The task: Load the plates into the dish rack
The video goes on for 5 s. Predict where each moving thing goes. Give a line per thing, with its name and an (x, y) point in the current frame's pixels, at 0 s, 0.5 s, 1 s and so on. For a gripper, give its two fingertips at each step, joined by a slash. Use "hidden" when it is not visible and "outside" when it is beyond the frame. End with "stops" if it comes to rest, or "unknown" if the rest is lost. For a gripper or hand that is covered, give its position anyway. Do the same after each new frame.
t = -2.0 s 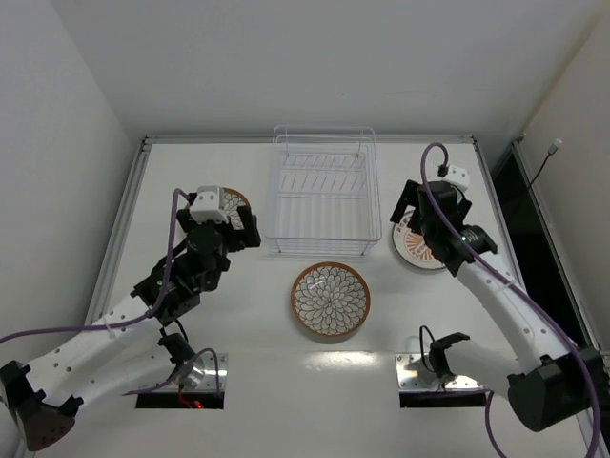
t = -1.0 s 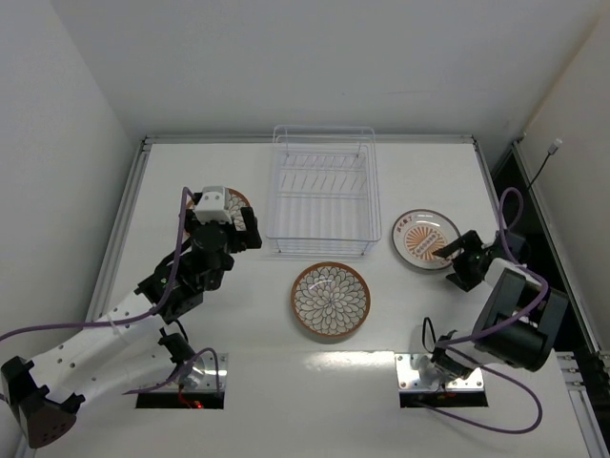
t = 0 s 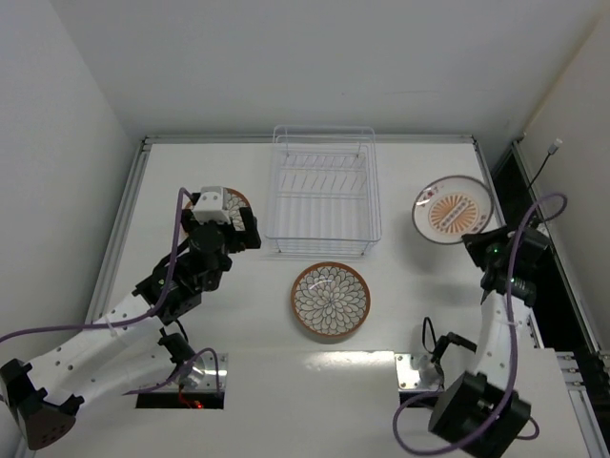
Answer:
white plate with orange sunburst: (453, 210) (426, 168) (393, 153) (370, 154) (362, 158) stops
brown-rimmed floral plate: (330, 300) (330, 300) (330, 300) (330, 300) (330, 300) (330, 300) (330, 300) (330, 300) (330, 300) (328, 299) (323, 285)
robot's right gripper: (465, 235)/(465, 235) (434, 185)/(434, 185) (412, 162)/(412, 162) (392, 160)/(392, 160) (374, 162)/(374, 162) (357, 177)/(367, 178) (364, 175)/(392, 180) (367, 275)/(388, 278) (358, 305)/(375, 311) (348, 300)/(360, 305) (351, 301)/(351, 301)

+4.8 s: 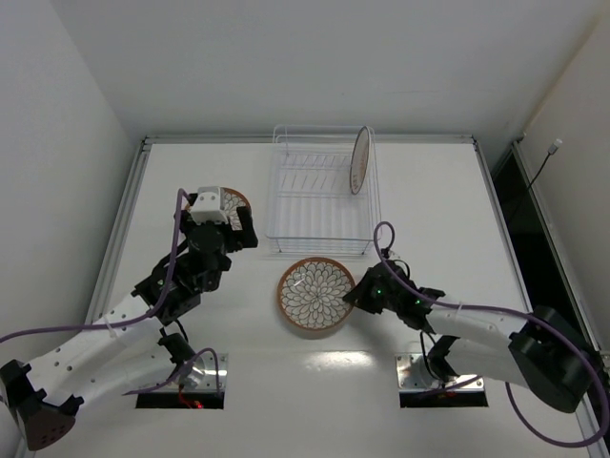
brown-rimmed floral plate: (316, 294) (332, 272) (341, 177) (350, 151) (349, 150) (346, 150) (338, 153) (336, 158) stops
robot's left gripper: (211, 218)/(249, 216) (209, 217)/(247, 215) (208, 217)/(246, 215) (208, 217)/(246, 215) (208, 217)/(246, 215) (209, 217)/(247, 215) (208, 217)/(247, 215) (209, 217)/(247, 215) (209, 217)/(247, 215) (208, 221)/(245, 218) (214, 231)/(245, 231)
robot's right gripper: (345, 299)/(345, 299) (366, 283)/(366, 283) (372, 174)/(373, 174) (361, 143)/(361, 143) (364, 142)/(364, 142) (354, 146)/(355, 146) (342, 154)/(343, 154) (327, 170)/(341, 169) (331, 156)/(361, 157) (390, 229)/(425, 234) (408, 253)/(443, 259)

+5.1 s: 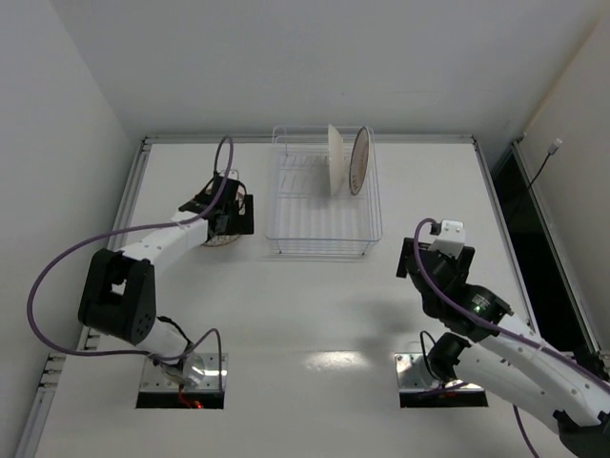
brown-rimmed floral plate: (218, 217) (214, 217) (209, 218) (209, 218) (224, 213) (219, 221) (204, 231) (199, 230) stops
robot's left gripper: (215, 229)/(245, 229) (224, 230)/(251, 235) (232, 226)/(236, 227) (234, 194)/(234, 194) (237, 178)/(237, 178) (235, 190)/(235, 190) (231, 217)/(231, 217) (229, 225)/(229, 225) (223, 223)/(239, 227) (228, 225)/(245, 228) (225, 219)/(242, 221)
robot's right gripper: (408, 254)/(443, 259) (401, 256)/(436, 260) stops

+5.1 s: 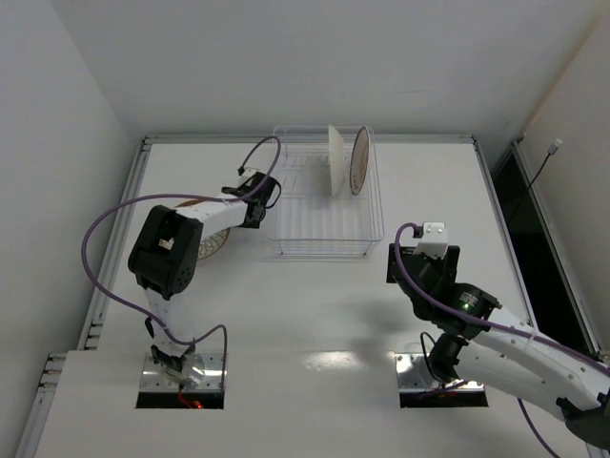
brown-rimmed floral plate: (198, 230) (198, 230) (196, 229) (197, 222) (232, 181) (285, 135) (304, 151) (307, 155) (308, 163) stops
robot's left gripper: (223, 221)/(240, 222) (217, 225)/(233, 227) (222, 227)/(227, 228) (220, 225)/(220, 225) (234, 150)/(234, 150) (284, 123)/(285, 123) (303, 135)/(303, 135) (307, 141)/(307, 141) (316, 149)/(316, 149) (317, 145)/(338, 142) (319, 148)/(326, 147)

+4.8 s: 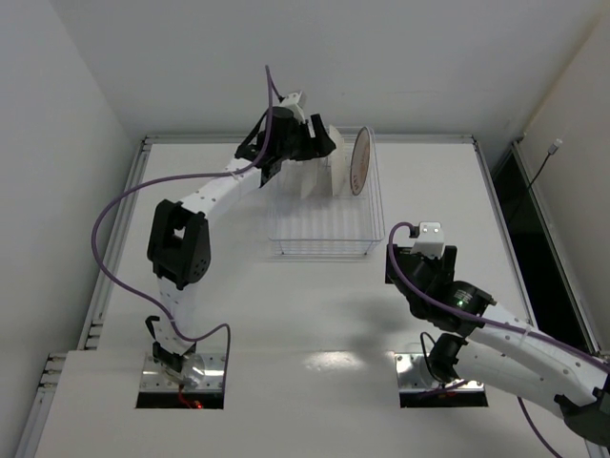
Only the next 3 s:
robot's left gripper: (317, 147)/(335, 145) (323, 150)/(324, 149) (328, 155)/(329, 154) (317, 159)/(326, 158) (303, 157)/(335, 155) (289, 135)/(324, 134) (216, 187)/(254, 187)

